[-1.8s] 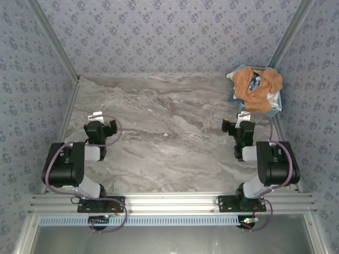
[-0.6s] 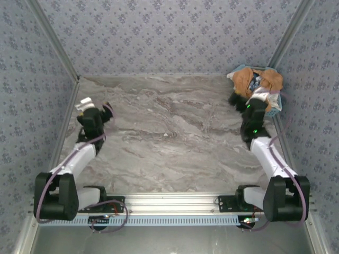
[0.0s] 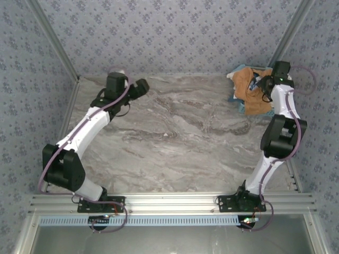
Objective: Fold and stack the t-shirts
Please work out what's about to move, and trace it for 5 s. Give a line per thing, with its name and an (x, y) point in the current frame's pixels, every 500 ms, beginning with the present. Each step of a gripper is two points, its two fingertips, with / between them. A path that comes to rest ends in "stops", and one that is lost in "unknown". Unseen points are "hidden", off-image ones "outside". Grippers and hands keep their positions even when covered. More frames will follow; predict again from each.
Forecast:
orange printed t-shirt: (256, 88) (256, 88) (238, 81) (192, 114) (163, 139) (160, 140) (160, 140) (152, 135) (135, 126) (132, 133) (130, 132)
robot's left gripper: (130, 93)/(144, 85) (143, 105)/(157, 99) (139, 103)/(153, 98) (110, 105)/(126, 96) (113, 142)/(128, 135) (123, 163)/(133, 158) (128, 157)/(128, 157) (121, 137)/(121, 137) (109, 91)/(109, 91) (101, 122)/(101, 122) (96, 131)/(96, 131)
robot's right gripper: (262, 85)/(270, 94) (259, 88)/(260, 88) (256, 50)/(257, 50) (162, 84)/(165, 84) (184, 118)/(193, 120) (204, 152)/(214, 156) (203, 163)/(212, 166) (201, 145)/(201, 145) (204, 100)/(208, 102) (149, 155)/(161, 150) (130, 162)/(142, 154)

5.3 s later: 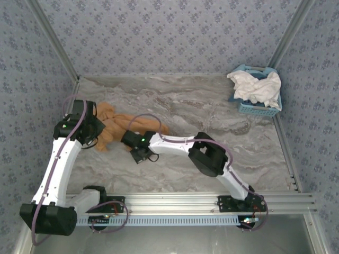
orange printed t-shirt: (130, 131) (139, 119) (150, 99) (160, 108) (153, 113) (147, 110) (147, 111) (162, 116) stops
robot's left gripper: (96, 130)/(96, 130) (100, 102)/(100, 102) (85, 77)/(85, 77) (101, 60)/(101, 60) (128, 106)/(136, 96) (104, 133)/(110, 124) (98, 127)/(104, 118) (109, 152)/(118, 143) (117, 161)/(127, 153) (126, 152)/(126, 152) (126, 149)/(126, 149)
robot's right gripper: (142, 155)/(143, 154) (179, 101)/(180, 101) (213, 80)/(213, 80) (223, 67)/(224, 67) (211, 91)/(220, 95) (171, 125)/(179, 127) (181, 131)/(188, 134) (201, 123)/(210, 126) (205, 138)/(216, 142) (209, 145)/(220, 151) (214, 148)/(217, 149)

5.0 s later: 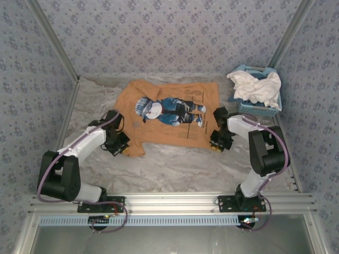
orange printed t-shirt: (163, 116) (158, 101) (145, 102) (146, 108) (156, 69) (165, 79) (163, 121) (165, 125) (167, 128) (169, 129) (161, 126)
robot's left gripper: (126, 149)/(126, 149) (118, 103)/(118, 103) (73, 74)/(73, 74) (91, 42)/(91, 42) (87, 15)/(87, 15) (124, 109)/(124, 109) (131, 162)/(131, 162) (131, 169)/(131, 169) (127, 182)/(133, 176) (127, 150)/(130, 145) (120, 133)/(122, 130)
robot's right gripper: (214, 148)/(217, 149) (209, 94)/(209, 94) (227, 78)/(228, 78) (210, 66)/(210, 66) (229, 33)/(230, 33) (221, 93)/(222, 93) (224, 138)/(225, 139) (228, 150)/(228, 150) (232, 152)/(235, 154) (224, 140)/(230, 143) (207, 130)/(212, 132)

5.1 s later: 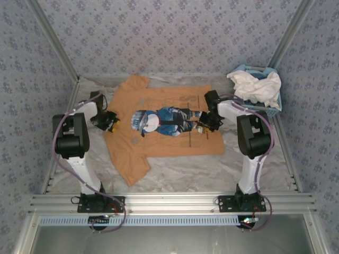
orange printed t-shirt: (158, 125) (156, 123) (154, 122) (154, 122) (155, 124) (158, 130) (160, 126) (161, 121) (161, 118) stops
robot's left gripper: (115, 129)/(118, 125) (109, 138)/(116, 131) (119, 182)/(126, 175) (123, 177)/(123, 177) (123, 176)/(123, 176) (124, 184)/(124, 184) (132, 155)/(132, 155) (129, 121)/(129, 121) (124, 113)/(124, 113) (125, 112)/(125, 112) (118, 112)/(125, 107)
robot's right gripper: (201, 127)/(207, 130) (198, 121)/(207, 126) (204, 144)/(213, 150) (212, 149)/(218, 153) (214, 152)/(216, 153) (220, 158)/(220, 159) (219, 157)/(219, 158) (220, 140)/(220, 140) (218, 131)/(219, 131) (217, 130)/(218, 130) (215, 123)/(221, 127)

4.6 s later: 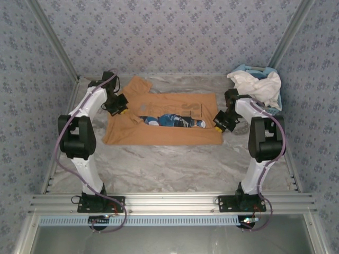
orange printed t-shirt: (161, 117) (161, 117) (161, 117) (161, 117) (162, 118) (163, 118) (163, 125) (163, 134) stops
robot's left gripper: (125, 111)/(125, 111) (116, 113)/(124, 107) (108, 139)/(114, 134) (106, 141)/(108, 140) (100, 138)/(103, 137) (112, 134)/(115, 132) (113, 151)/(115, 150) (112, 148)/(119, 143) (137, 141)/(143, 135) (149, 130)/(149, 130) (142, 125)/(148, 122)
robot's right gripper: (217, 130)/(218, 130) (216, 121)/(222, 126) (215, 134)/(222, 139) (216, 141)/(222, 145) (220, 143)/(221, 143) (221, 144)/(222, 144) (224, 151)/(224, 151) (221, 156)/(229, 160) (217, 145)/(226, 150) stops

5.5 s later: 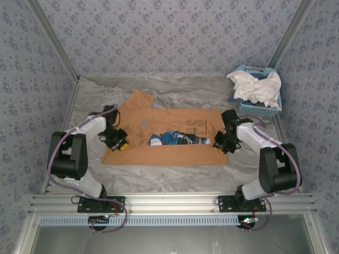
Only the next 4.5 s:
orange printed t-shirt: (163, 134) (162, 137) (161, 140) stops
robot's left gripper: (125, 148)/(125, 147) (120, 159)/(121, 159) (115, 139)/(122, 134) (124, 132)/(128, 130) (126, 130)/(126, 130) (124, 132)/(127, 131) (118, 112)/(125, 109) (124, 99)/(130, 96) (128, 93)/(135, 90) (131, 97)/(135, 95)
robot's right gripper: (216, 148)/(219, 150) (217, 158)/(221, 160) (211, 145)/(218, 149) (207, 140)/(215, 145) (207, 140)/(214, 144) (207, 140)/(214, 144) (206, 131)/(213, 135) (207, 112)/(214, 116) (208, 112)/(215, 116) (211, 111)/(218, 114)

